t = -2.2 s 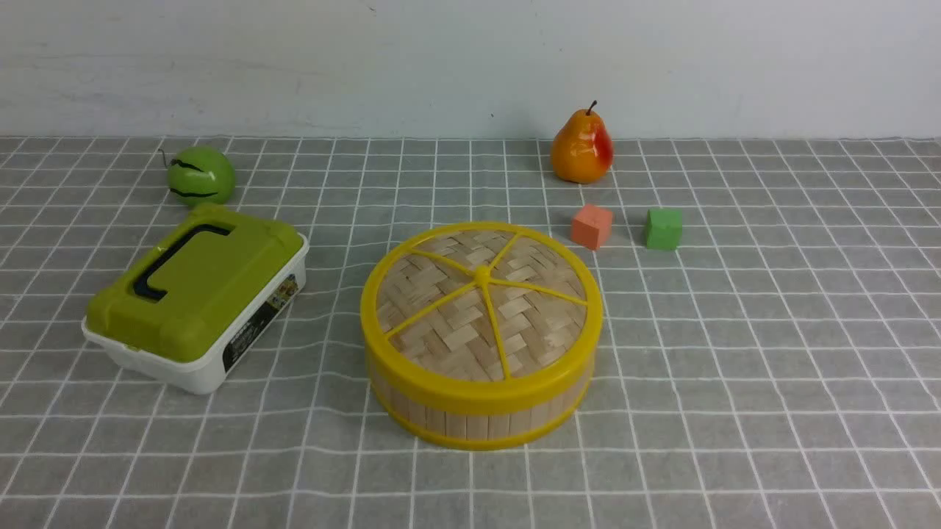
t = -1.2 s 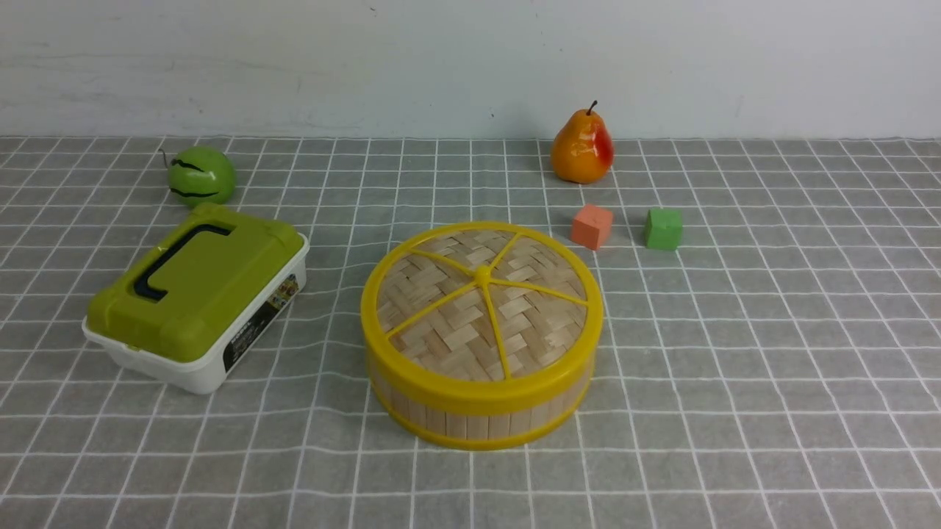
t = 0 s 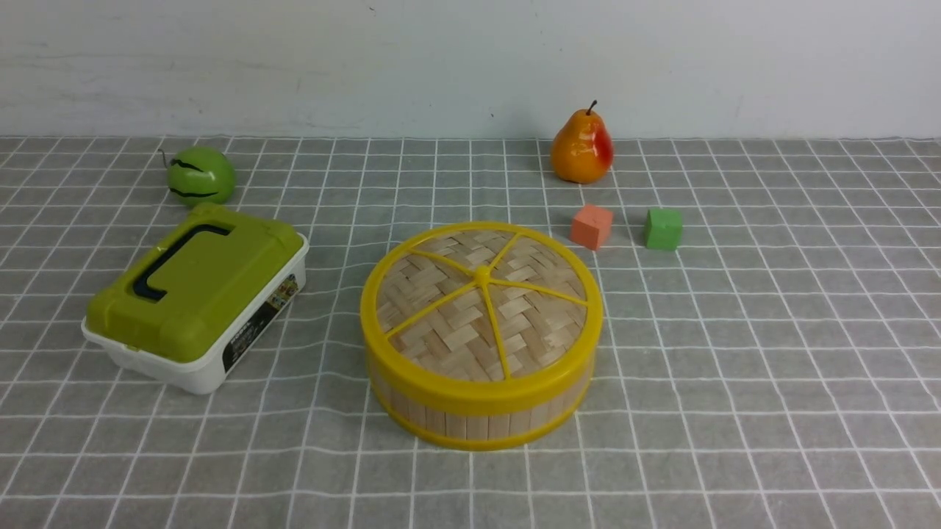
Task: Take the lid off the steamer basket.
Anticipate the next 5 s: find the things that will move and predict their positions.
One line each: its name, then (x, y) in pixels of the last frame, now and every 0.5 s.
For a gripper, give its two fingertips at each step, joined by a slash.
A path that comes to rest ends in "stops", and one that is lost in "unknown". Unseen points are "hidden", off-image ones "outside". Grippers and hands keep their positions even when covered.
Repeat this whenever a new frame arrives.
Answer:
woven steamer lid with yellow rim: (482, 310) (482, 310) (482, 310) (482, 310) (482, 310) (487, 307) (515, 313) (559, 385) stops
robot's right gripper: outside outside (846, 304)/(847, 303) (585, 227)/(595, 221) (465, 248)/(511, 225) (470, 273)/(490, 263) (492, 191)/(494, 189) (562, 143)/(562, 142) (610, 235)/(611, 234) (585, 371)/(609, 356) (548, 382)/(600, 355)

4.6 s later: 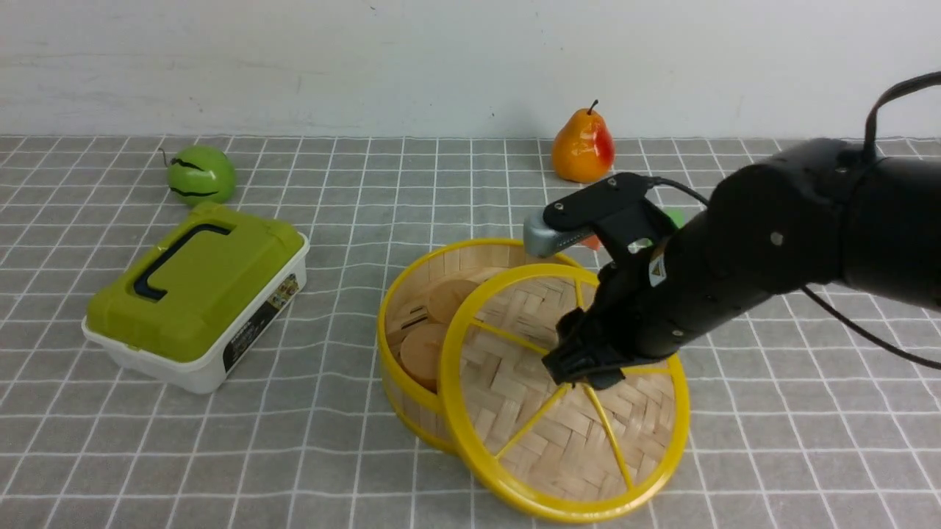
woven steamer lid with yellow rim: (563, 391) (561, 391) (547, 349) (561, 292) (801, 300) (765, 367) (757, 385) stops
robot's right gripper: (564, 369)/(604, 346) (551, 385)/(597, 361) (564, 370)/(574, 365) (543, 250)/(553, 245) (790, 267)/(801, 260) (769, 331)/(780, 330) (759, 295)/(813, 285) (903, 303)/(924, 295) outside outside outside

